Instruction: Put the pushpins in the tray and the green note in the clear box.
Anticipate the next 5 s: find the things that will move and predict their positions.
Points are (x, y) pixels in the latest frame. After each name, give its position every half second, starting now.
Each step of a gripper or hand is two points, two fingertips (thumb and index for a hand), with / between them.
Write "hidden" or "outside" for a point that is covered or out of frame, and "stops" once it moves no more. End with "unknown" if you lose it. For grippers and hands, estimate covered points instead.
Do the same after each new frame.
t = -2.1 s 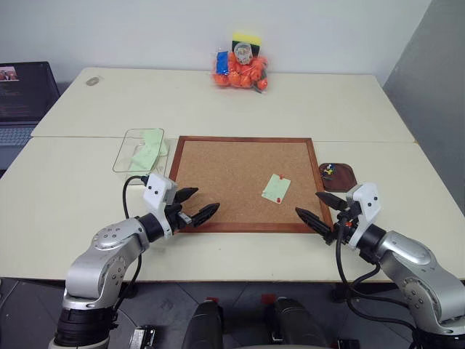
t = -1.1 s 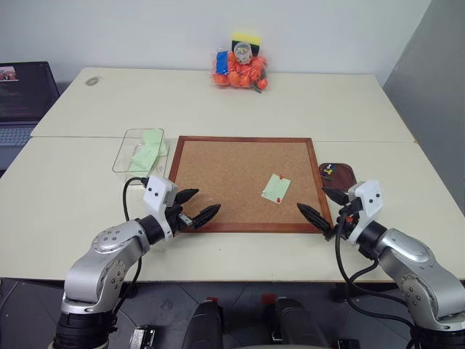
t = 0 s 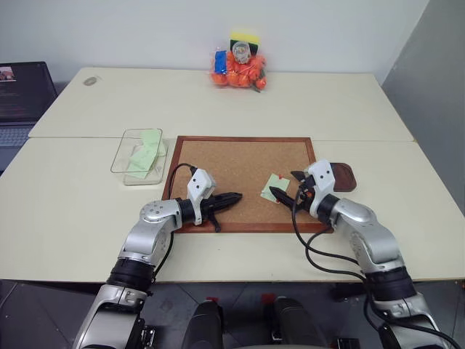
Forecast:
red pushpin: (281, 177) (281, 177) (281, 177) hidden hidden hidden hidden hidden hidden (342, 177) (342, 177)
right gripper: (269, 187)/(290, 172) (269, 181)/(285, 171) (271, 175)/(280, 170) (275, 172)/(277, 170) (280, 161)/(282, 159) (308, 156)/(311, 154) (335, 169)/(342, 166) (322, 173)/(343, 165) (285, 192)/(305, 176) (268, 206)/(284, 188) (267, 203)/(276, 191)

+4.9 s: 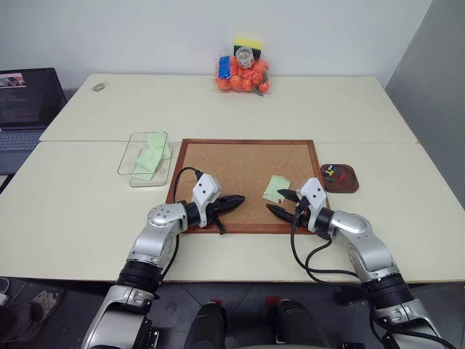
red pushpin: (280, 201) hidden hidden hidden hidden hidden hidden hidden (338, 178) stops
right gripper: (266, 204)/(277, 190) (272, 197)/(273, 195) (289, 181)/(291, 179) (318, 164)/(320, 162) (337, 171)/(344, 169) (329, 170)/(357, 164) (320, 171)/(349, 163) (312, 154)/(339, 148) (269, 187)/(288, 171) (250, 198)/(262, 184) (254, 193)/(258, 188)
human hand: outside outside outside outside outside outside outside (36, 130)/(46, 126) (14, 136)/(27, 130) (1, 146)/(9, 140) (1, 148)/(7, 142)

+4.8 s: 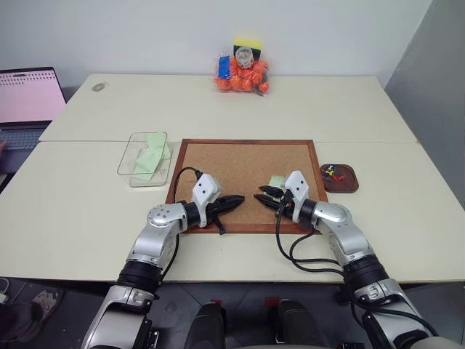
green paper note: (277, 189) (277, 188) (285, 172) (291, 173) (292, 176) (276, 180) (272, 179) (272, 179) (272, 186) (288, 190) (294, 198)
left gripper: (244, 196)/(245, 198) (244, 196)/(245, 198) (245, 196)/(246, 197) (255, 186)/(254, 188) (266, 178)/(262, 182) (279, 181)/(275, 186) (280, 181)/(276, 186) (276, 182)/(274, 184) (276, 185)/(275, 186) (290, 188)/(291, 190) (294, 194)/(294, 197)
right gripper: (254, 195)/(259, 188) (256, 190)/(257, 188) (264, 169)/(265, 167) (271, 183)/(271, 180) (272, 193)/(272, 190) (258, 202)/(258, 199) (254, 202)/(254, 199) (254, 201)/(254, 198) (259, 180)/(260, 174) (320, 157)/(324, 153) (347, 169)/(356, 166)

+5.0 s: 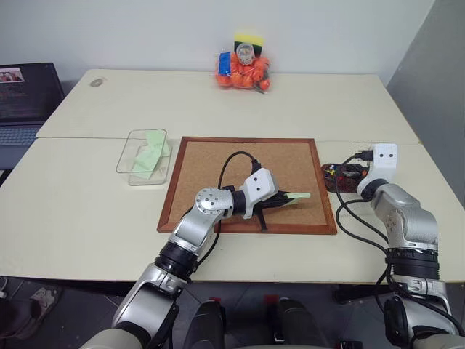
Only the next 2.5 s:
green paper note: (294, 198) (294, 197) (245, 160) (204, 146) (170, 147) (149, 151)
left gripper: (294, 194)/(294, 197) (294, 193)/(294, 196) (248, 159)/(249, 160) (202, 143)/(212, 143) (157, 140)/(180, 138) (143, 140)/(178, 138)
right gripper: (347, 169)/(356, 166) (341, 169)/(371, 164) (295, 173)/(319, 157) (273, 177)/(293, 155) (266, 179)/(286, 157) (265, 179)/(288, 156)

